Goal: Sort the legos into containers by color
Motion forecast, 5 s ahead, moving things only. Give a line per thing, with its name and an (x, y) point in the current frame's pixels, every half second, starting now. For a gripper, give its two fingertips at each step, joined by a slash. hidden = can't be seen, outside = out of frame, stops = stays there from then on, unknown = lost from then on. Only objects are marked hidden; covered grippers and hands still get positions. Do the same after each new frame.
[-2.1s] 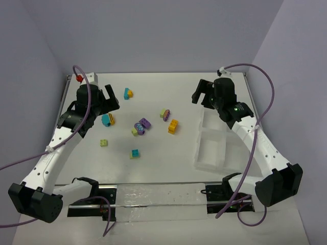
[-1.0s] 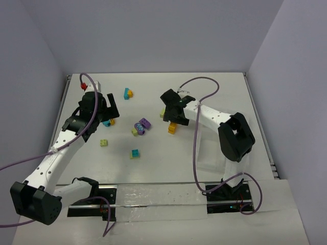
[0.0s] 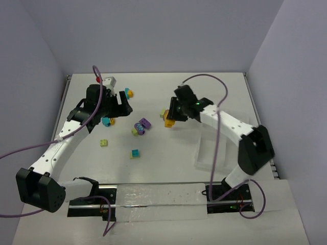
yellow rounded lego brick: (169, 117) (170, 106) (168, 108) (168, 109) (168, 108) (199, 101) (227, 114) (235, 123) (232, 125) stops
yellow flat lego brick: (168, 120) (163, 108) (160, 111) (160, 112) (161, 112) (164, 113) (180, 111) (189, 111) (190, 109) (187, 107) (187, 108)
left gripper: (122, 91)/(112, 94) (150, 112)/(147, 114) (154, 106)/(152, 110) (157, 108)/(157, 111) (159, 108)/(159, 111) (163, 108)/(162, 111) (181, 107)/(179, 110) (191, 106)/(189, 109) (191, 105)/(189, 107) (187, 103)/(186, 105) (187, 104)/(186, 106)
right gripper: (168, 118)/(175, 120) (169, 106)/(171, 108) (167, 108)/(168, 110) (166, 109)/(167, 112) (167, 108)/(168, 111) (196, 100)/(200, 104) (222, 110)/(229, 117) (227, 113)/(236, 121) (213, 109)/(222, 117) (190, 110)/(195, 113) (185, 109)/(188, 112)

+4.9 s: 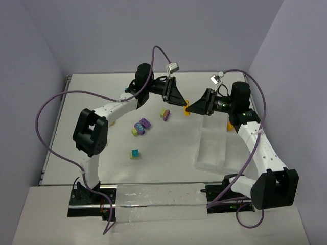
yellow flat lego brick: (186, 108) (187, 108) (214, 113) (237, 122) (236, 127) stops
purple oval lego with orange pattern: (167, 115) (167, 115) (167, 115) (167, 115) (167, 115) (167, 115) (167, 115) (167, 115) (165, 115) (165, 106) (166, 94)
lime green rectangular lego brick: (163, 113) (163, 113) (163, 113) (163, 113) (163, 113) (163, 113) (163, 113) (163, 113) (162, 113) (161, 105) (161, 95)
left gripper: (187, 104)/(185, 106) (188, 104)/(186, 107) (175, 97)/(168, 100) (164, 98)/(150, 101) (164, 106)/(149, 106) (167, 110)/(151, 108) (171, 113)/(156, 112) (172, 113)/(158, 112) (169, 114)/(159, 113) (167, 104)/(158, 105) (166, 91)/(159, 96)
right gripper: (185, 109)/(189, 112) (184, 110)/(187, 114) (210, 112)/(216, 117) (232, 114)/(240, 121) (228, 110)/(238, 118) (223, 106)/(235, 114) (221, 105)/(232, 112) (220, 104)/(231, 111) (219, 101)/(230, 108) (202, 103)/(214, 109) (176, 105)/(189, 111)

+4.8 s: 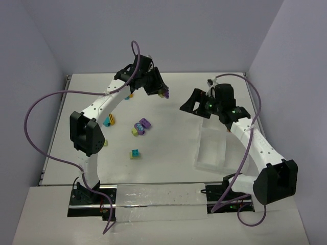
purple oval lego with orange pattern: (166, 92) (166, 97) (167, 98) (167, 98) (168, 97) (174, 98) (176, 100) (176, 102) (177, 103) (194, 107) (212, 110)
lime green rectangular lego brick: (161, 93) (162, 98) (162, 99) (162, 99) (163, 99) (169, 99) (171, 102) (171, 104) (171, 105) (175, 108) (180, 110)
left gripper: (167, 89)/(158, 94) (166, 93)/(159, 99) (166, 94)/(159, 101) (166, 94)/(158, 100) (165, 93)/(154, 101) (164, 95)/(155, 103) (167, 103)/(166, 107) (171, 104)/(170, 108) (172, 104)/(170, 107) (177, 106)/(175, 109) (182, 109)/(179, 111)
right gripper: (180, 108)/(194, 113) (170, 99)/(181, 106) (167, 97)/(175, 104) (165, 97)/(171, 103) (166, 97)/(172, 103) (172, 98)/(177, 103) (176, 101)/(179, 104) (176, 103)/(178, 106) (177, 104)/(179, 107) (193, 107)/(197, 111) (209, 109)/(214, 114)

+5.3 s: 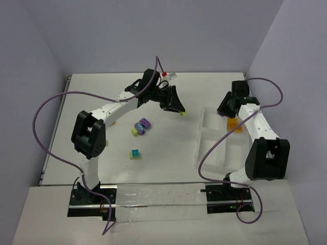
purple oval lego with orange pattern: (221, 112) (215, 120) (213, 124) (213, 124) hidden hidden (213, 124) (213, 124) (213, 124) hidden hidden
lime green rectangular lego brick: (182, 111) (190, 124) (197, 132) (206, 130) (212, 146) (211, 146) (209, 143) stops
teal square lego brick: (135, 153) (135, 153) (135, 153) (135, 153) (135, 153) (135, 153) (135, 153) (135, 153) (135, 153) (144, 143) (160, 126)
lime green lego brick: (134, 156) (134, 156) (134, 156) (134, 156) (134, 156) (134, 156) (134, 156) (134, 156) (134, 156) (144, 146) (164, 128)
left gripper: (185, 110)/(181, 112) (194, 123)/(189, 125) (201, 132)/(196, 133) (209, 129)/(204, 130) (214, 141)/(203, 139) (185, 140)/(171, 139) (153, 140)/(136, 140) (142, 152)/(125, 154) (141, 153)/(129, 155) (148, 143)/(140, 145) (163, 125)/(157, 128)
right gripper: (217, 110)/(224, 115) (216, 106)/(226, 112) (219, 105)/(230, 114) (221, 108)/(233, 118) (231, 104)/(241, 116) (226, 103)/(237, 114) (220, 103)/(231, 113) (217, 103)/(229, 113) (216, 102)/(229, 113) (204, 110)/(217, 120) (181, 124)/(194, 134)

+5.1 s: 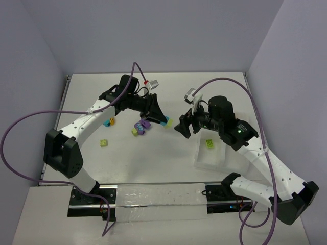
teal square lego brick: (165, 121) (165, 121) (165, 121) (166, 120) (174, 116) (188, 116) (190, 119) (187, 124) (186, 124) (189, 123) (194, 122)
lime green lego brick: (169, 124) (169, 124) (169, 124) (169, 124) hidden (212, 142) (214, 153) (213, 159) stops
left gripper: (167, 120)/(161, 124) (167, 121)/(161, 124) (167, 121)/(162, 124) (169, 120)/(163, 123) (177, 116)/(171, 119) (191, 117)/(184, 119) (192, 119)/(186, 121) (189, 124)/(183, 126) (188, 124)/(182, 126) (187, 122)/(180, 125) (186, 119)/(178, 124)
right gripper: (175, 128)/(188, 137) (171, 128)/(183, 137) (167, 128)/(178, 136) (171, 128)/(182, 136) (201, 128)/(206, 135) (209, 137)/(215, 142) (204, 135)/(214, 139) (192, 128)/(202, 137) (185, 129)/(195, 138) (187, 127)/(196, 136) (192, 124)/(199, 133)

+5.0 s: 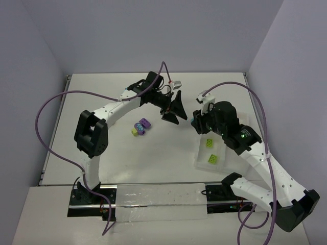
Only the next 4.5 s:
teal square lego brick: (194, 122) hidden hidden (231, 149) (231, 153) stops
lime green square lego brick: hidden (104, 143) (104, 143) (104, 143) (104, 143) (104, 143) (104, 143) hidden hidden (210, 145)
left gripper: (186, 119)/(178, 124) (162, 109)/(146, 112) (150, 113)/(132, 117) (145, 110)/(127, 113) (135, 107)/(116, 111) (117, 127)/(99, 135) (111, 138)/(97, 144) (134, 133)/(124, 135) (174, 126)/(167, 125) (208, 142)/(197, 138)
right gripper: (192, 124)/(199, 133) (225, 130)/(232, 137) (227, 136)/(235, 145) (225, 129)/(235, 140) (224, 121)/(234, 130) (221, 120)/(231, 128) (219, 120)/(229, 128) (220, 117)/(230, 124) (223, 111)/(234, 120) (229, 110)/(239, 120)

